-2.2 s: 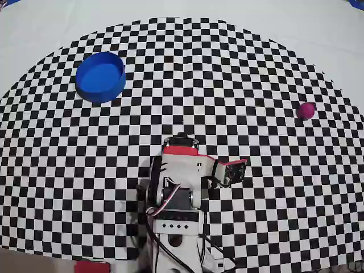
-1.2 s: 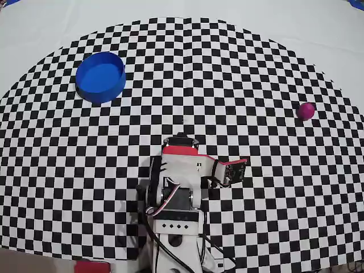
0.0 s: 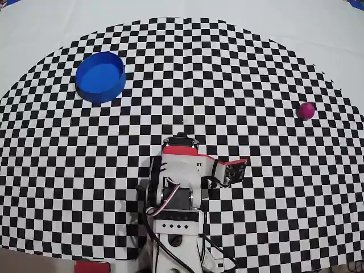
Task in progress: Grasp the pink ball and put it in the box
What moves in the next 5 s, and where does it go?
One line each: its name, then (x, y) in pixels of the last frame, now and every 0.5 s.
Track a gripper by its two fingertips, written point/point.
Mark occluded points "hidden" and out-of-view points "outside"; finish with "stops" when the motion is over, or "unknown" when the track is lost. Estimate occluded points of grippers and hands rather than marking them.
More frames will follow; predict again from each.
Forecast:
gripper: (187, 120)/(187, 119) (187, 120)/(187, 119) (187, 119)/(187, 119) (181, 89)/(181, 89) (181, 76)/(181, 76) (182, 70)/(181, 70) (181, 68)/(154, 69) (184, 68)/(157, 70) (206, 69)/(178, 67) (239, 75)/(212, 69) (267, 88)/(242, 77)

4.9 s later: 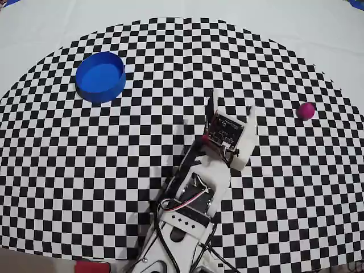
gripper: (260, 84)/(234, 74) (290, 103)/(267, 88) (303, 115)/(282, 98) (306, 119)/(285, 102) (306, 123)/(286, 107) (309, 121)/(289, 105) (313, 118)/(295, 102) (322, 114)/(305, 99) (325, 111)/(308, 96) (329, 108)/(313, 94) (333, 106)/(316, 91)

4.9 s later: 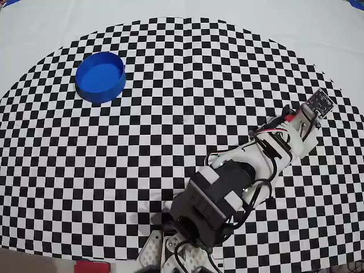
gripper: (332, 107)/(315, 92) (334, 105)/(318, 90) (335, 100)/(319, 86) (335, 100)/(320, 86) (337, 99)/(321, 86) (339, 101)/(325, 87) (340, 100)/(325, 86) (338, 98)/(323, 85) (337, 97)/(323, 84) (337, 98)/(322, 85) (336, 99)/(322, 87)

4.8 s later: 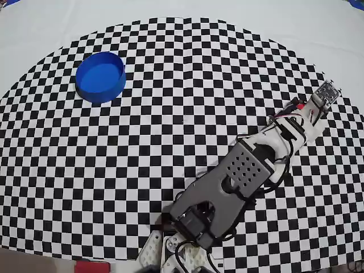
gripper: (336, 99)/(322, 86) (336, 99)/(324, 88) (336, 99)/(329, 93) (337, 97)/(330, 91) (344, 85)/(336, 79) (351, 79)/(343, 71) (348, 78)/(339, 70) (304, 48)/(293, 42) (233, 23)/(220, 21) (167, 20)/(155, 21) (134, 30)/(122, 33)

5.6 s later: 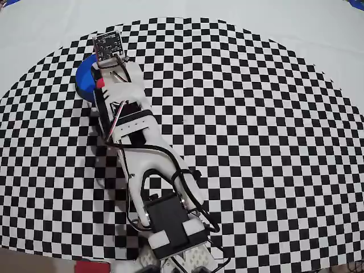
gripper: (109, 38)/(97, 43) (105, 41)/(94, 45) (103, 46)/(92, 51) (101, 49)/(90, 54) (99, 46)/(89, 51) (99, 43)/(89, 47) (104, 40)/(94, 44) stops

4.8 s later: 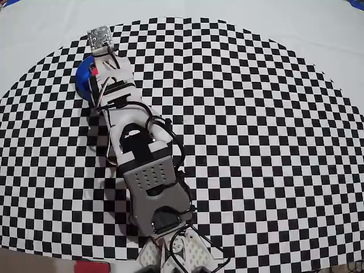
gripper: (105, 41)/(95, 45) (105, 41)/(95, 45) (105, 41)/(85, 49) (124, 18)/(102, 17) (199, 39)/(186, 23) (182, 75)/(182, 75) (169, 110)/(169, 110) (170, 121)/(170, 121) stops

